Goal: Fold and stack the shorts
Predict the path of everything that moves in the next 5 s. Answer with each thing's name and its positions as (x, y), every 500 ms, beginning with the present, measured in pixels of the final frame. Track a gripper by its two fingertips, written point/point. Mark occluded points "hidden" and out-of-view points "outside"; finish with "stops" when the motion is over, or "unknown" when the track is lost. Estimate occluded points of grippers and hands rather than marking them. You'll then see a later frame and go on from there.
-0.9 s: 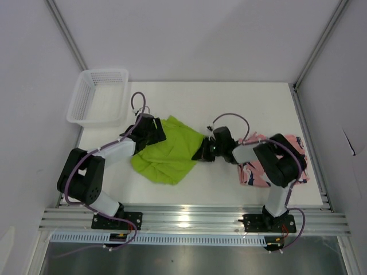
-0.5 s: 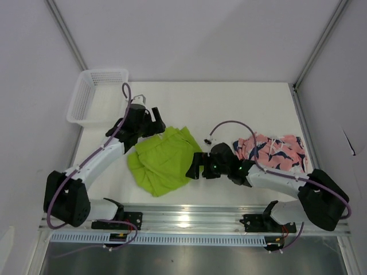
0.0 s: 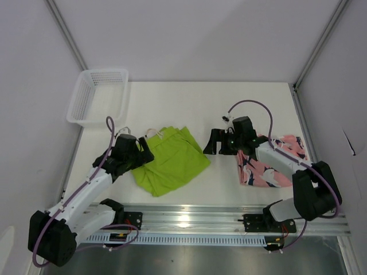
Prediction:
lime green shorts: (170, 160) (170, 160) (170, 160) (180, 152) (182, 150) (181, 149) (181, 149) (182, 149) stops
robot's left gripper: (135, 164)/(152, 156) (135, 174)/(151, 165) (136, 177)/(152, 169) (139, 174)/(155, 167) (146, 162)/(161, 156) (141, 158)/(157, 151) (150, 152)/(163, 147) (160, 151)/(163, 150) (159, 149)/(163, 149) (160, 149)/(163, 148) (167, 145)/(167, 145)
robot's right gripper: (204, 152)/(218, 152) (196, 155)/(208, 157) (190, 153)/(194, 154) (204, 153)/(204, 153) (204, 151)/(204, 151) (204, 151)/(204, 151) (202, 152)/(202, 152) (198, 152)/(202, 153) (201, 144)/(211, 147) (201, 143)/(205, 144) (203, 143)/(203, 143)

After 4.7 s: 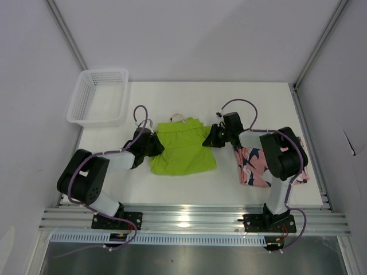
lime green shorts: (183, 147) (185, 149) (188, 150) (201, 149) (230, 147) (256, 151) (265, 157) (272, 162) stops
robot's left gripper: (161, 148)/(163, 148) (170, 144)/(170, 144) (175, 146)/(175, 146) (184, 148)/(184, 148) (218, 140)/(218, 140) (248, 149)/(248, 149) (261, 159)/(261, 159) (243, 160)/(261, 166) (206, 137)/(225, 139) (155, 145)/(174, 145) (141, 156)/(160, 156)
robot's right gripper: (203, 145)/(204, 145) (203, 144)/(203, 144) (200, 145)/(200, 145) (207, 138)/(207, 138) (240, 137)/(240, 137) (277, 143)/(277, 143) (286, 153)/(286, 153) (292, 152)/(296, 159) (283, 123)/(295, 135) (227, 136)/(242, 138) (212, 148)/(230, 143)

